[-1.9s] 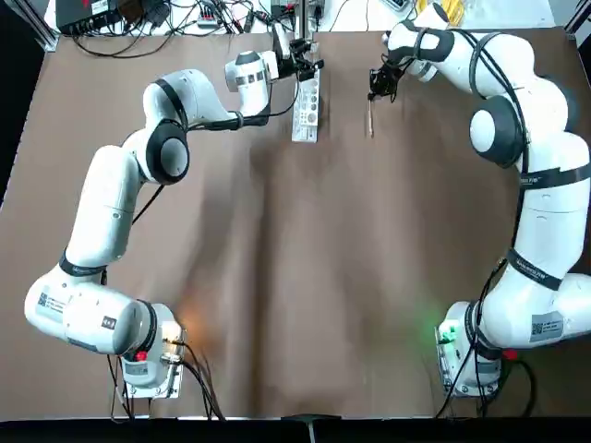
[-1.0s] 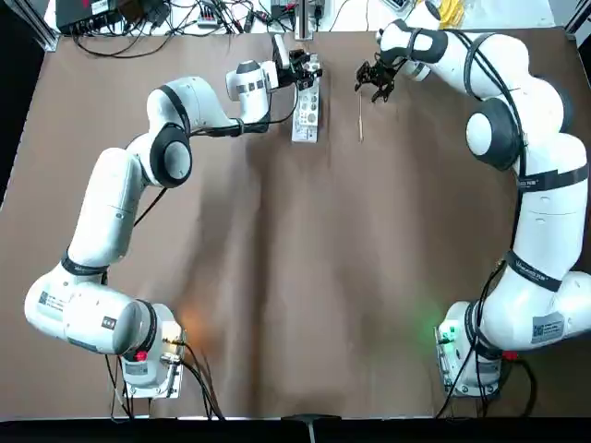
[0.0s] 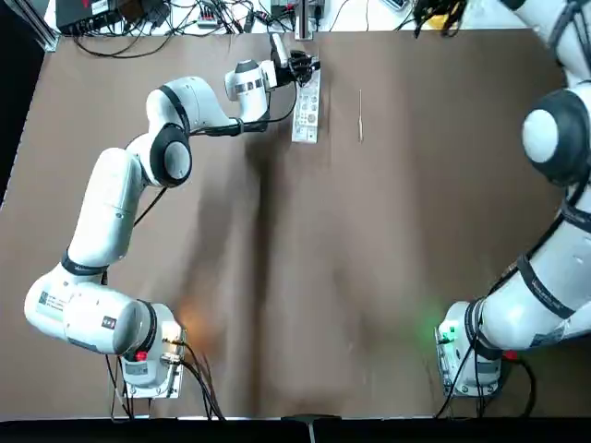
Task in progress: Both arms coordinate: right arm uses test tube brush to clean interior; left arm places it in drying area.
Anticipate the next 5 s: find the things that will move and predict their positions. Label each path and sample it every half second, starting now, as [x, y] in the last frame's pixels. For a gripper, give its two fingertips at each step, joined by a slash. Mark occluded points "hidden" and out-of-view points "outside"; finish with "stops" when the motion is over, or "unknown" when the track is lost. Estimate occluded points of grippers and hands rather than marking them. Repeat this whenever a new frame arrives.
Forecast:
clear glass test tube: [316, 61] [315, 60] [315, 50] [315, 33] [313, 7] [312, 7] [312, 15] [308, 21] [299, 23] [290, 32] [282, 29]
left gripper: [318, 62]/[319, 66] [317, 60]/[319, 65] [316, 50]/[319, 54] [317, 33]/[319, 37] [312, 1]/[315, 6] [310, 0]/[313, 5] [308, 6]/[310, 11] [305, 12]/[307, 17] [300, 18]/[301, 24] [291, 31]/[293, 36] [283, 30]/[284, 35]
right gripper: [416, 37]/[444, 35] [449, 14]/[481, 11] [464, 9]/[498, 7] [464, 9]/[499, 8] [465, 10]/[500, 9] [465, 11]/[500, 10] [463, 11]/[497, 10] [458, 12]/[492, 10] [452, 13]/[485, 11] [448, 15]/[481, 12] [446, 16]/[479, 12]

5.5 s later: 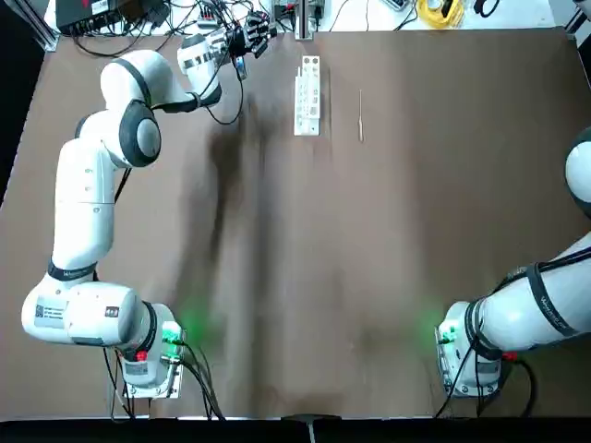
clear glass test tube: [274, 26] [275, 28] [279, 32] [285, 37] [294, 41] [298, 44] [301, 47] [305, 58] [306, 63] [302, 54] [297, 48]
left gripper: [274, 29]/[276, 33] [275, 31]/[277, 35] [280, 35]/[282, 40] [286, 40]/[287, 45] [294, 44]/[296, 49] [299, 46]/[300, 51] [302, 50]/[304, 54] [306, 62]/[308, 67] [307, 68]/[307, 73] [303, 58]/[305, 63] [298, 52]/[300, 57]

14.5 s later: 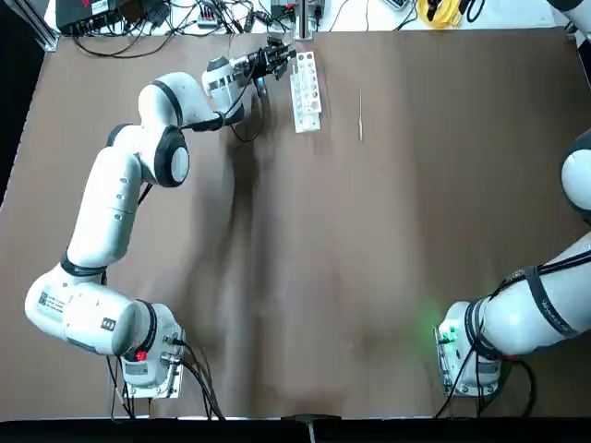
left gripper: [295, 51]/[296, 54] [295, 52]/[297, 55] [295, 53]/[297, 56] [295, 54]/[297, 57] [295, 54]/[297, 58] [294, 53]/[297, 60] [290, 46]/[297, 60] [284, 23]/[292, 45] [271, 9]/[281, 31] [256, 3]/[269, 20] outside
right gripper: [430, 20]/[462, 14] [430, 20]/[462, 14] [430, 20]/[462, 14] [430, 20]/[462, 14] [430, 20]/[462, 14] [430, 20]/[462, 14] [430, 20]/[462, 14] [431, 20]/[463, 13] [438, 18]/[470, 12] [450, 15]/[483, 11] [465, 16]/[498, 11]

